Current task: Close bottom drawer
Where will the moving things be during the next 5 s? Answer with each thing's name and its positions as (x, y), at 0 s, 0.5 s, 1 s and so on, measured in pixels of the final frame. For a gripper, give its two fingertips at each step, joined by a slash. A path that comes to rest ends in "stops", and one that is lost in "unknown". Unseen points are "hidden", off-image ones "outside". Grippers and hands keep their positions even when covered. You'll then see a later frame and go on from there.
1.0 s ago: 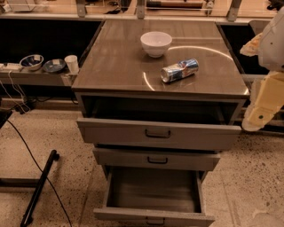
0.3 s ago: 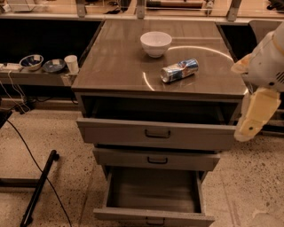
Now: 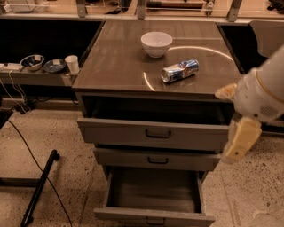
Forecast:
robot gripper with yellow fingers: (216, 94)/(226, 161) (213, 108)/(225, 176) (206, 121)/(218, 188) (196, 143)/(207, 206) (185, 155)/(194, 215) (171, 174)/(183, 225) (168, 182)/(182, 225) (168, 189)/(180, 225) (167, 198)/(178, 225) (169, 207)/(177, 225) (168, 225)/(172, 225)

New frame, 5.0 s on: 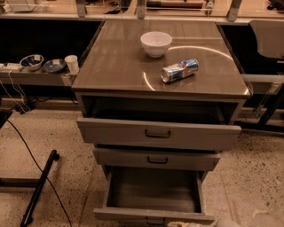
gray drawer with black handle: (154, 196) (154, 196) (154, 196) (154, 194) (154, 188) (154, 181) (154, 180) (154, 172) (154, 165) (154, 164) (154, 163)
robot gripper with yellow fingers: (168, 225)/(172, 225) (173, 225)/(174, 225) (171, 225)/(172, 225) (171, 221)/(171, 224) (173, 212)/(173, 215) (172, 206)/(172, 209) (170, 203)/(170, 206) (168, 195)/(167, 198) (166, 188)/(165, 191) (165, 185)/(164, 188) (165, 182)/(164, 184)

